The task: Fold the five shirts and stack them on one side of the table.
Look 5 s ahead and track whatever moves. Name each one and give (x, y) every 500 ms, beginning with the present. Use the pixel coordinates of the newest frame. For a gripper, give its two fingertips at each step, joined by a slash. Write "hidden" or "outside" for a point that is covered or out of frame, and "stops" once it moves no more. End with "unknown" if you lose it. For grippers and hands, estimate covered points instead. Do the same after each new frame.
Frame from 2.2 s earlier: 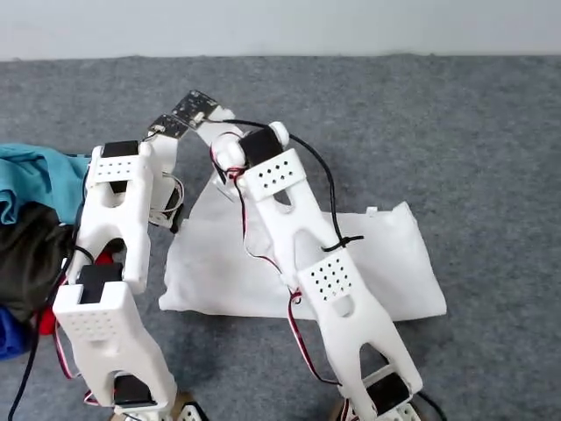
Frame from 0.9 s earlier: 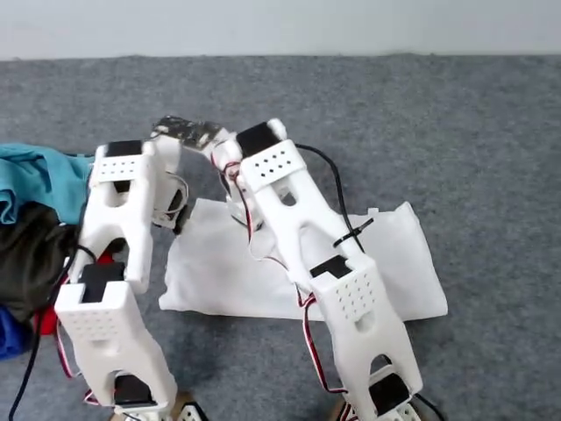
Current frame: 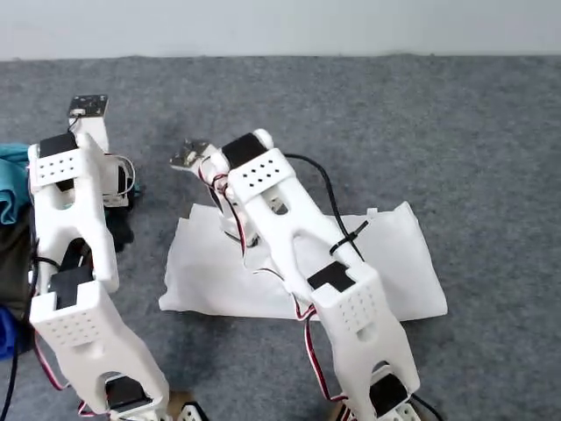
left gripper: (107, 210)/(127, 210) (107, 210)/(127, 210) (114, 214)/(135, 215) (160, 214)/(181, 217) (201, 216)/(222, 220) (206, 225)/(225, 232) (206, 224)/(226, 231) (207, 222)/(226, 229) (207, 220)/(227, 227) (207, 224)/(227, 231) (208, 227)/(227, 234)
right gripper: (245, 247)/(254, 243) (245, 255)/(254, 251) (247, 256)/(258, 251) (317, 240)/(329, 237) (386, 232)/(397, 231) (395, 237)/(406, 237) (408, 240)/(419, 242) (408, 255)/(421, 257) (409, 264)/(423, 265) (424, 230)/(438, 233) (427, 233)/(441, 237)

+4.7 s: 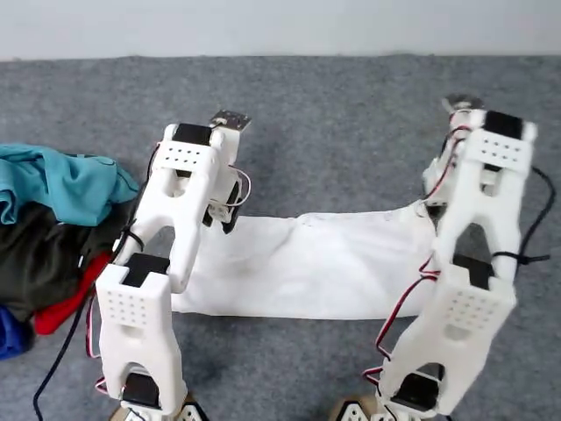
white shirt: (306, 264) (306, 264) (306, 264) (307, 265) (315, 265) (334, 265) (338, 264) (303, 265) (291, 264) (287, 263) (283, 262)
left gripper: (208, 226)/(227, 233) (208, 228)/(227, 235) (208, 228)/(227, 235) (208, 228)/(227, 235) (207, 228)/(227, 235) (206, 228)/(226, 235) (180, 227)/(201, 232) (150, 231)/(171, 233) (150, 231)/(171, 233) (146, 231)/(167, 233) (142, 231)/(163, 233)
right gripper: (430, 215)/(444, 219) (424, 246)/(438, 249) (415, 260)/(430, 262) (423, 259)/(434, 261) (431, 257)/(440, 259) (443, 251)/(450, 254) (424, 223)/(430, 225) (330, 243)/(336, 241) (275, 234)/(281, 231) (257, 243)/(263, 239) (239, 253)/(245, 248)

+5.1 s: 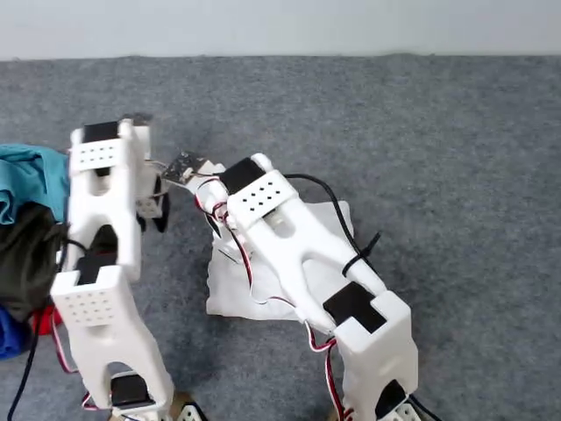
left gripper: (141, 231)/(162, 232) (79, 229)/(99, 225) stops
right gripper: (235, 254)/(241, 250) (266, 258)/(274, 253) (235, 297)/(244, 291) (273, 265)/(282, 261) (266, 284)/(277, 278) (244, 287)/(254, 281) (236, 280)/(246, 273) (221, 299)/(230, 293) (232, 249)/(242, 242) (241, 240)/(251, 235) (267, 241)/(278, 236)

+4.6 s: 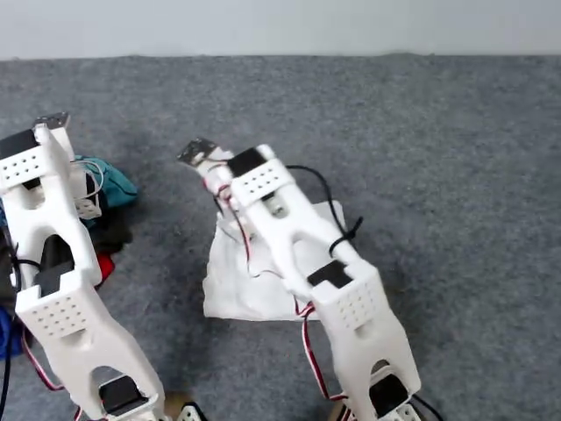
white shirt: (280, 262) (280, 262) (280, 262) (280, 263) (280, 265) (305, 244) (368, 201) (422, 182) (458, 191) (501, 221) (502, 222)
left gripper: (79, 229)/(99, 225) (80, 232)/(100, 228) (80, 235)/(101, 231) (81, 237)/(102, 233) (81, 238)/(102, 234) (82, 243)/(103, 239) (84, 251)/(105, 246) stops
right gripper: (243, 241)/(252, 236) (273, 240)/(284, 236) (303, 240)/(316, 236) (316, 248)/(330, 244) (319, 256)/(330, 252) (349, 231)/(355, 229) (417, 189)/(423, 190) (480, 186)/(486, 189) (514, 206)/(519, 210) (536, 244)/(541, 248) (532, 246)/(537, 251)

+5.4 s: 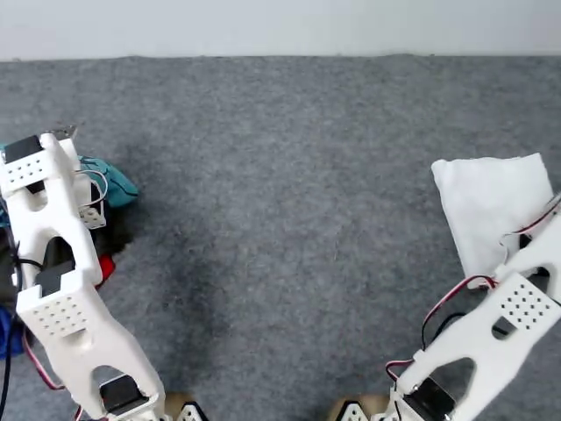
teal shirt: (51, 183) (51, 183) (51, 183) (51, 183) (51, 183) (51, 183) (51, 183) (51, 183) (51, 183) (51, 183) (71, 180)
left gripper: (84, 251)/(105, 246) (84, 251)/(105, 246) (84, 251)/(105, 246) (88, 264)/(108, 260) (88, 264)/(108, 260) (88, 264)/(108, 260) (74, 258)/(94, 253) (40, 244)/(58, 236) (5, 230)/(22, 218) (13, 228)/(27, 219) (35, 201)/(40, 198)
right gripper: (522, 239)/(529, 246) (524, 243)/(533, 252) (536, 236)/(545, 246) (559, 261)/(559, 271) outside (547, 232)/(556, 241) (542, 227)/(551, 236) (527, 217)/(538, 226) (513, 207)/(524, 216) (513, 207)/(524, 216) (509, 211)/(521, 220)

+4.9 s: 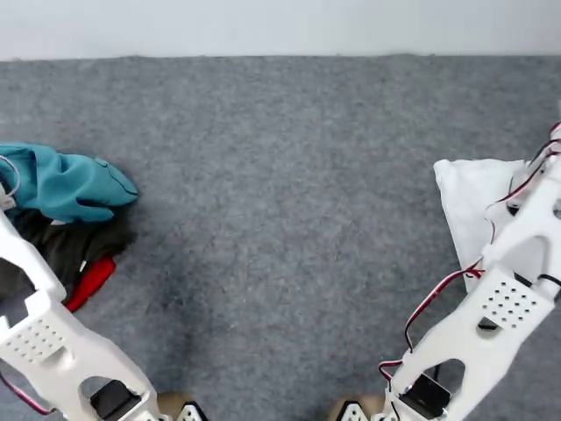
teal shirt: (51, 183) (151, 168) (285, 194) (217, 228) (228, 233) (230, 236) (231, 238) (230, 242) (228, 248) (232, 252) (233, 253)
left gripper: (14, 218)/(18, 215) (119, 130)/(124, 132) (189, 108)/(195, 112) (191, 135)/(198, 139) (188, 130)/(194, 133) (196, 137)/(202, 140) (205, 144)/(211, 148) (198, 148)/(205, 151) (184, 165)/(191, 169) (231, 208)/(247, 224) (178, 207)/(201, 216)
right gripper: (511, 210)/(522, 218) (502, 217)/(514, 225) (499, 220)/(510, 228) (495, 220)/(506, 228) (477, 221)/(489, 228) (467, 221)/(479, 228) (457, 221)/(469, 227) (396, 195)/(409, 196) (324, 190)/(336, 186) (337, 188)/(350, 184) (339, 188)/(352, 184)

